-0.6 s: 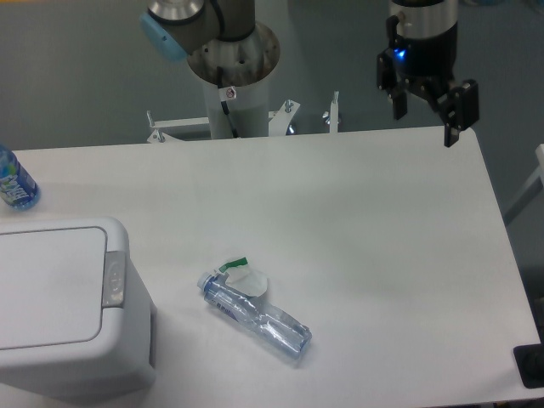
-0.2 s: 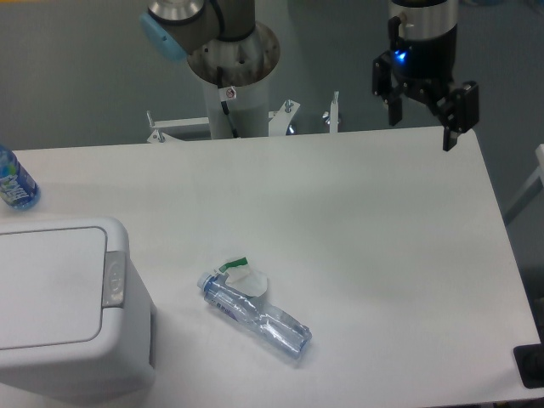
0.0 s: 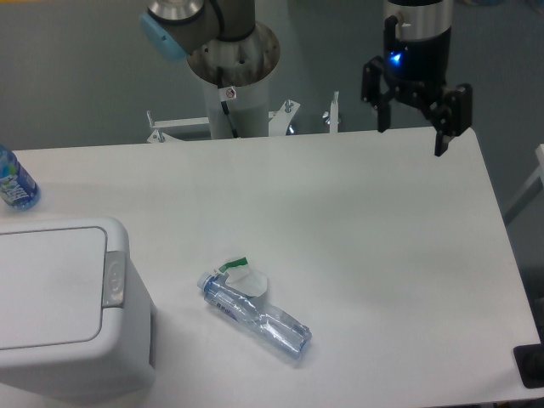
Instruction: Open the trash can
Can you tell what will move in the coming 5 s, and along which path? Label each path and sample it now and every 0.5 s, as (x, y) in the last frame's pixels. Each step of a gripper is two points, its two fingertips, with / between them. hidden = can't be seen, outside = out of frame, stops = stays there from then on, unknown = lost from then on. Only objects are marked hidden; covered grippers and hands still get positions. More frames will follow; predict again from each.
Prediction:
gripper: (438, 153)/(387, 130) (403, 176)/(339, 164) (340, 219)/(272, 209) (265, 246)/(194, 239) (216, 271)/(145, 261) (196, 281)/(127, 269) (190, 287)/(122, 275) (190, 289)/(122, 276) stops

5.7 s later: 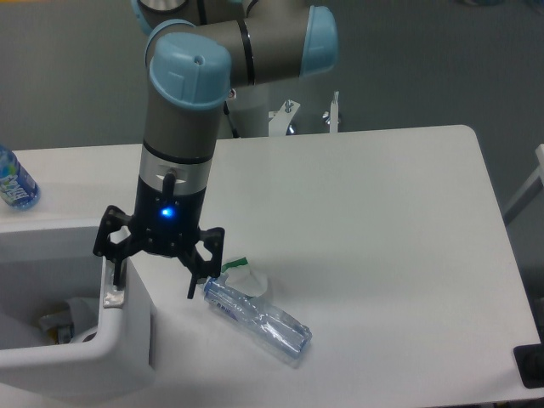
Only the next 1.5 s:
gripper: (188, 294)/(121, 282) (203, 288)/(130, 276) (251, 278)/(180, 267) (326, 226)/(273, 206)

